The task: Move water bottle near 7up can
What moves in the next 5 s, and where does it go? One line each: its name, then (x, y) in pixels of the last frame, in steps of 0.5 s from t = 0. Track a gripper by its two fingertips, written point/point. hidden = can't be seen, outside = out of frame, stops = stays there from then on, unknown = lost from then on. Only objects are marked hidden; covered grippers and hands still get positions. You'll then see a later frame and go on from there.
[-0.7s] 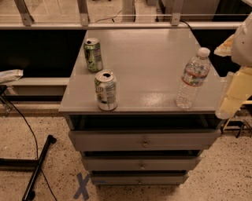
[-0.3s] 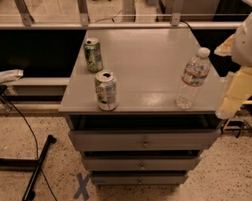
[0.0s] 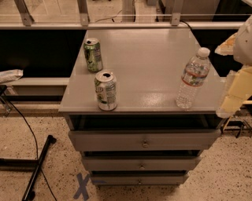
clear plastic water bottle: (193, 79) (193, 79) (193, 79) (193, 79) (193, 79) (192, 78) (188, 77) (176, 69) (163, 61) (151, 59) (138, 69)
robot gripper with yellow fingers: (222, 114)/(216, 51) (217, 103)/(222, 49) (209, 95)/(221, 48) (201, 88)/(216, 47) (194, 83)/(207, 48) (184, 75)/(193, 55) (178, 73)/(187, 57) (167, 65)/(176, 49) (157, 57)/(164, 40) (144, 55)/(152, 38) (130, 65)/(137, 48)

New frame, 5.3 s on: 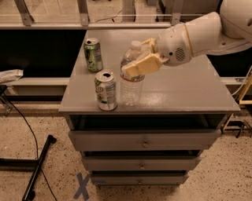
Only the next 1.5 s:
clear plastic water bottle: (132, 74) (130, 79) stops
robot gripper with yellow fingers: (123, 71)/(131, 54) (121, 76)/(128, 59) (120, 84)/(128, 59) (124, 92)/(131, 52)

